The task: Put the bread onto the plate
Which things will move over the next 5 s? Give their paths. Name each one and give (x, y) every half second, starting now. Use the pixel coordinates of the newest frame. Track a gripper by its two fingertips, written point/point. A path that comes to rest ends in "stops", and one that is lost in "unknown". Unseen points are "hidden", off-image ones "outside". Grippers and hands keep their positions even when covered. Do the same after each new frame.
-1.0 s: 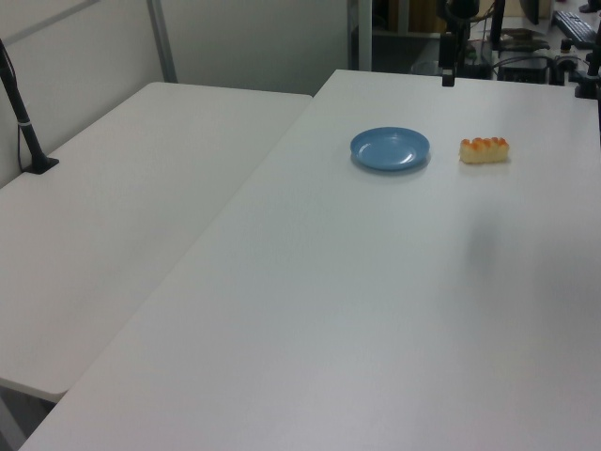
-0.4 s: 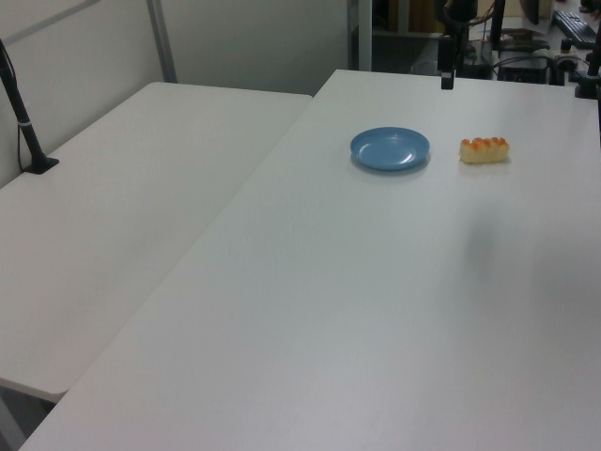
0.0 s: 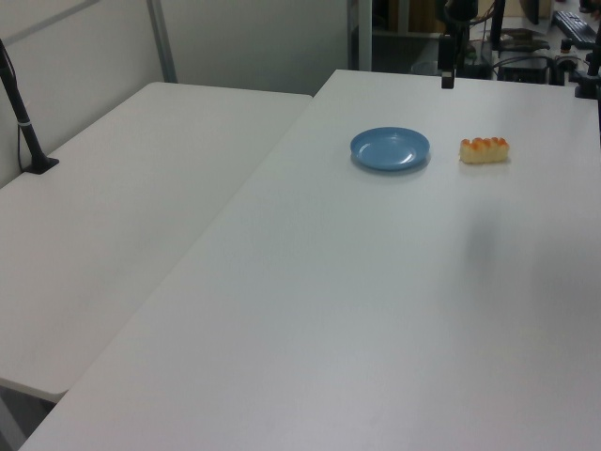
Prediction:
yellow bread with orange top: (485, 150) (485, 150) (485, 150) (485, 150) (485, 150) (485, 150) (485, 152) (474, 120) (433, 112) (405, 130) (393, 144)
gripper: (458, 70)/(447, 88) (457, 69)/(448, 88) (470, 64)/(466, 81) (476, 87)/(477, 106) (479, 130)/(486, 150) (478, 140)/(485, 161) (480, 149)/(482, 155) (473, 124)/(474, 126) (434, 99)/(434, 101) (396, 136)/(396, 139) (390, 124)/(385, 140)

